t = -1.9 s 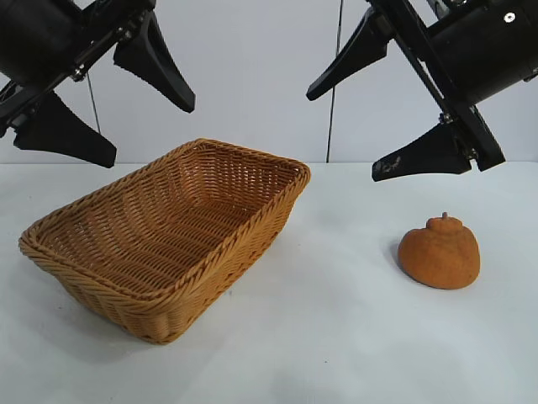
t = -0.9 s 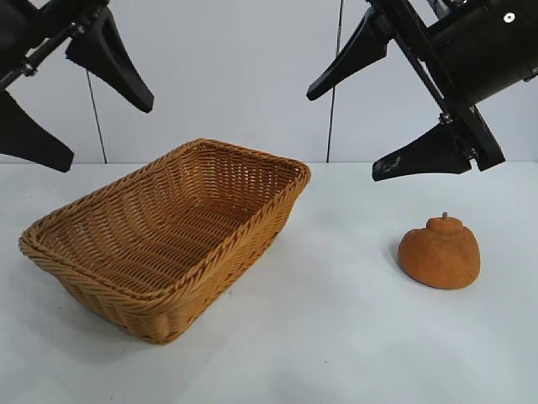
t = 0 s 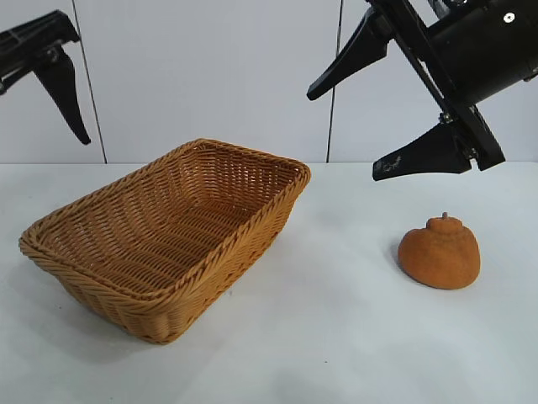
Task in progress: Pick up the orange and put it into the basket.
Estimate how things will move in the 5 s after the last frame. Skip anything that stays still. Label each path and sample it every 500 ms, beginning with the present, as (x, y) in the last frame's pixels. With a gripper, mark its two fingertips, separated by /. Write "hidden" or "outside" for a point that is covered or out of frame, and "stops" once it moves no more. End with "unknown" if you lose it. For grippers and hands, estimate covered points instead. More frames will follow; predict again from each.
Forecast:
brown wicker basket: (165, 239) (165, 239) (165, 239) (165, 239) (182, 242) (220, 204) (230, 216) (227, 234) (224, 245) (222, 252) (222, 252)
left gripper: (87, 142)/(0, 199) (106, 196)/(13, 263) (112, 221)/(29, 292) (115, 261)/(33, 331) (94, 279)/(66, 313) (114, 226)/(100, 241) (119, 216)/(100, 221) (128, 220)/(90, 228) (143, 222)/(79, 236) (145, 176)/(70, 195) (59, 137)/(21, 148)

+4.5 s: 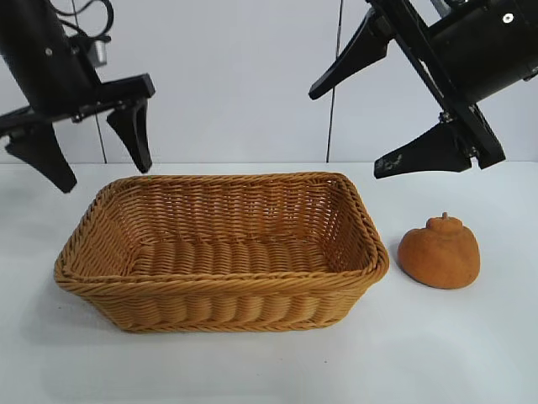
plush orange with stem: (439, 253) (439, 253) (439, 253) (439, 253) (439, 253) (439, 253) (439, 253) (440, 249) (445, 227) (455, 135) (368, 93)
left gripper: (145, 172)/(70, 191) (55, 135)/(18, 146) outside outside outside outside outside outside outside outside outside
right gripper: (311, 96)/(375, 172) (310, 99)/(374, 175) (309, 101)/(375, 177) (315, 102)/(384, 174) (346, 100)/(423, 153) (395, 109)/(483, 141) (438, 145)/(525, 172) (431, 199)/(504, 224) (441, 209)/(477, 217) (453, 134)/(473, 134) (367, 93)/(388, 93)

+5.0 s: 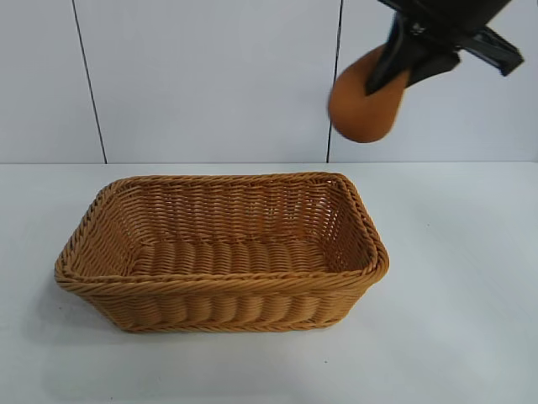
plush orange with stem: (368, 93) (232, 131) (237, 242) (249, 254) stops
right gripper: (367, 93)/(388, 93) (232, 135)/(253, 133) (237, 252)/(256, 248) (202, 197)/(283, 201) (273, 124)/(356, 113) (420, 110)/(490, 108) (499, 154)/(536, 158) outside outside outside outside

